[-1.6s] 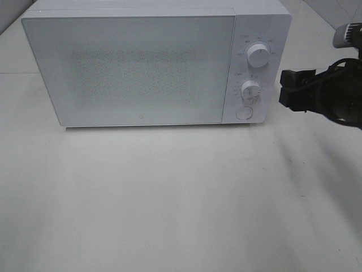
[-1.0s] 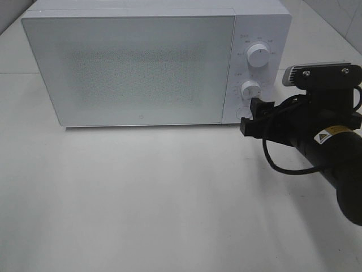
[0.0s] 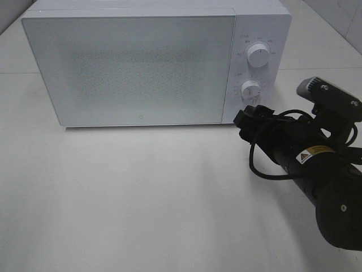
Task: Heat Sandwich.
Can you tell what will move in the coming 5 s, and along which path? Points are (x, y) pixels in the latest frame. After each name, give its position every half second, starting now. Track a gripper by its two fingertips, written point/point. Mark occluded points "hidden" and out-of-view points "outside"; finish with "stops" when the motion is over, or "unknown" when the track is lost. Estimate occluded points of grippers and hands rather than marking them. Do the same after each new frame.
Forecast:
white microwave door: (135, 71) (135, 71) (135, 71) (135, 71) (135, 71) (135, 71) (135, 71) (135, 71) (135, 72) (132, 80) (116, 95)
right gripper: (245, 116)/(249, 118) (251, 123)/(252, 126) (254, 131)/(254, 136) (259, 127)/(259, 131) (260, 121)/(260, 125) (249, 115)/(249, 120) (245, 112)/(245, 117) (242, 110)/(242, 114) stops

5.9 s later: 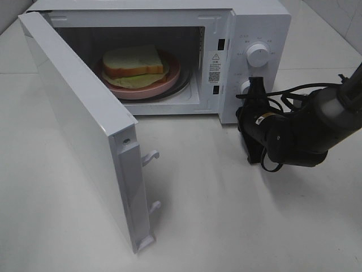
right gripper: (241, 109)/(241, 114) (243, 109)/(243, 114) (245, 112)/(246, 117) (249, 121)/(251, 125) (253, 129)/(255, 134) (259, 129)/(262, 134) (265, 124)/(270, 130) (272, 126)/(275, 132) (278, 133)/(278, 139) (285, 141)/(284, 146) (281, 144)/(280, 149)

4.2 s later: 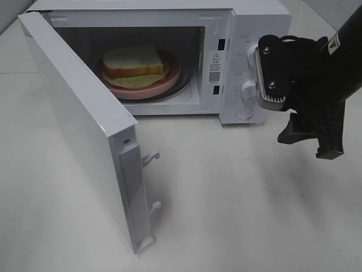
pink plate: (137, 75) (137, 75) (137, 75) (137, 75) (137, 75) (137, 75) (137, 75) (137, 75) (149, 69) (152, 69) (151, 75)
sandwich: (135, 66) (135, 66) (135, 66) (135, 66) (135, 66) (135, 66) (135, 66) (135, 66) (151, 62) (156, 63) (156, 71)
right gripper: (280, 136)/(279, 141) (288, 145)/(287, 150) (271, 141)/(270, 146) (222, 119)/(221, 124) (192, 115)/(190, 120) (171, 105)/(170, 114) (157, 95)/(156, 112) (152, 92)/(151, 115) (153, 95)/(153, 104) (155, 98)/(155, 104) (159, 103)/(160, 108)

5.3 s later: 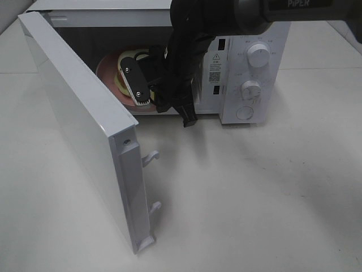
pink plate: (144, 79) (147, 82) (149, 86) (160, 94) (174, 106) (200, 122) (235, 137) (282, 144) (319, 142) (348, 136) (361, 130)
sandwich: (148, 75) (151, 79) (154, 83) (165, 90) (180, 100) (205, 117) (240, 131) (287, 137) (325, 136) (352, 130) (361, 124)
right gripper: (159, 105)/(161, 110) (169, 108)/(170, 114) (179, 111)/(180, 117) (195, 122)/(196, 129) (214, 137)/(215, 145) (241, 158)/(241, 167) (272, 178)/(273, 187) (308, 187)/(309, 197) (331, 184)/(331, 194) (346, 172)/(346, 182) (357, 160)/(356, 169)

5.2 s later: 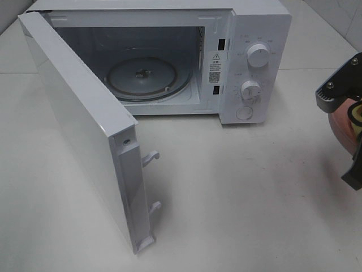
pink plate: (361, 127) (361, 131) (361, 145) (361, 158) (361, 161) stops
sandwich: (361, 122) hidden hidden hidden hidden hidden hidden hidden (361, 163) stops
right gripper: (359, 155)/(358, 164) (357, 152)/(356, 160) (351, 163)/(350, 171) (352, 171)/(350, 179) (353, 170)/(349, 181) (354, 168)/(348, 180) (355, 166)/(347, 180) outside outside outside outside

